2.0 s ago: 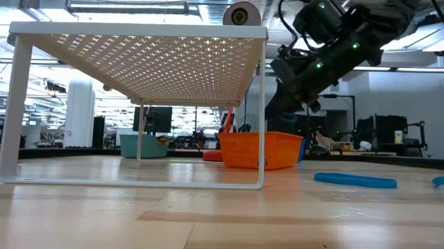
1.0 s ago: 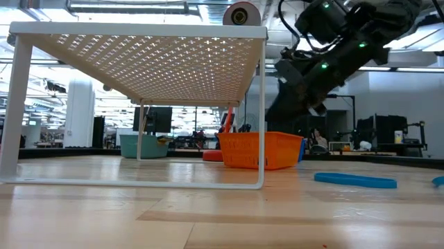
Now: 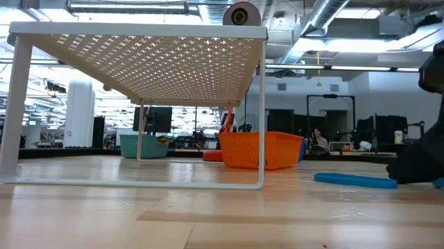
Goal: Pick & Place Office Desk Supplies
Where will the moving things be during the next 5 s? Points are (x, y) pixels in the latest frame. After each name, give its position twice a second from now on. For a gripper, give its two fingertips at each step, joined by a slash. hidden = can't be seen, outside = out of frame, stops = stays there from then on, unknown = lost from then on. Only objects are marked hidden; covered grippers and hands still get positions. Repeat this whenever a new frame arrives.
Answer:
blue rubber band: (440, 183) (441, 182) (441, 182) (403, 145) (366, 109) (324, 113) (282, 117) hidden hidden hidden hidden
robot's right gripper: (394, 176)/(397, 182) (422, 136)/(421, 142) outside outside (384, 97)/(384, 97) (309, 85)/(309, 85) (279, 103)/(279, 103) (272, 113)/(272, 112) (262, 126)/(264, 117) (271, 92)/(273, 83) (311, 19)/(310, 34)

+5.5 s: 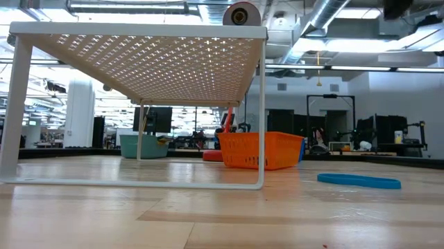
blue rubber band: (359, 181) (359, 181) (359, 181) (359, 181) (356, 179) (355, 149) (322, 120) (275, 104) hidden hidden hidden
robot's right gripper: outside (323, 69)/(322, 83) (345, 146)/(346, 155) (343, 171)/(345, 177) (342, 194)/(345, 192) (344, 174)/(344, 174) (313, 99)/(313, 99) (269, 103)/(269, 103) (276, 130)/(278, 130) (273, 127)/(279, 128) (285, 101)/(289, 105)

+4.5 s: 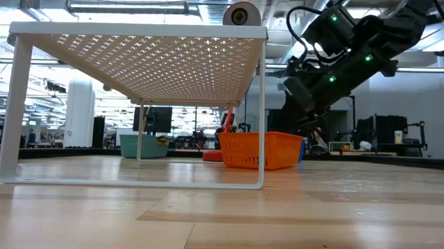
blue rubber band: hidden hidden hidden hidden hidden hidden hidden hidden (378, 124) (310, 68) (294, 80)
robot's right gripper: (273, 127)/(279, 128) (285, 101)/(289, 105) (363, 76)/(359, 91) outside outside outside outside outside (403, 113)/(403, 113) (312, 55)/(312, 55) (303, 75)/(303, 75)

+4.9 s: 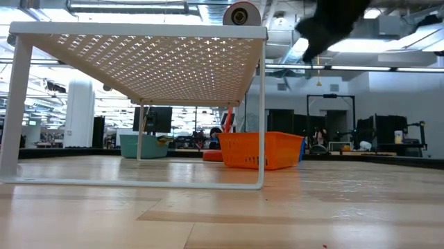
blue rubber band: (297, 73) (284, 104) (280, 131) hidden hidden hidden hidden hidden hidden hidden hidden
orange plastic basket: (260, 150) (260, 150) (260, 150) (260, 150) (261, 150) (263, 150) (264, 149) (278, 141) (298, 98) (290, 31) (250, 7)
robot's right gripper: (304, 60)/(304, 60) (290, 100)/(290, 100) (275, 126)/(276, 126) (273, 115)/(280, 117) (284, 137)/(292, 137) (285, 141)/(293, 144) (290, 144)/(291, 144) (306, 137)/(306, 137) (336, 96)/(337, 96) (324, 41)/(324, 42) (290, 9)/(290, 10)

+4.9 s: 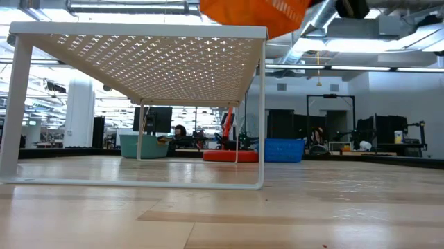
orange plastic basket: (255, 7) (227, 5) (198, 3) (185, 4) (173, 4) (160, 5) (150, 6) (143, 7) (138, 8) stops
robot's left gripper: outside outside outside outside (116, 2)/outside (116, 2)/outside (116, 2)/outside (116, 2)/outside (115, 4)/outside (126, 14)/(135, 5) (153, 46)/(162, 41)
robot's right gripper: (296, 12)/(297, 13) (272, 10)/(272, 10) outside outside outside outside outside outside outside outside (326, 24)/(328, 26)

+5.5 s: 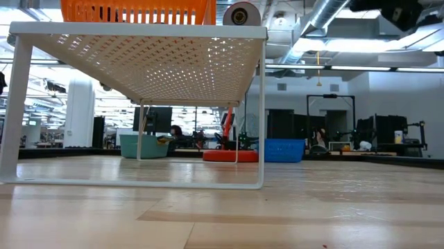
teal plastic basket: (144, 146) (144, 146) (144, 146) (147, 143) (152, 137) (145, 93) (149, 40) (151, 23) (154, 27) (158, 39) (158, 43)
robot's left gripper: (134, 101)/(144, 97) (118, 124)/(130, 122) (119, 135)/(131, 133) (119, 145)/(126, 145) (134, 139)/(134, 139) (129, 100)/(129, 100) (129, 58)/(129, 58) (130, 42)/(130, 42) (127, 51)/(127, 51) (132, 62)/(132, 62) (129, 64)/(129, 64)
robot's right gripper: (353, 4)/(352, 10) outside/(347, 1) outside outside outside outside outside outside outside outside outside

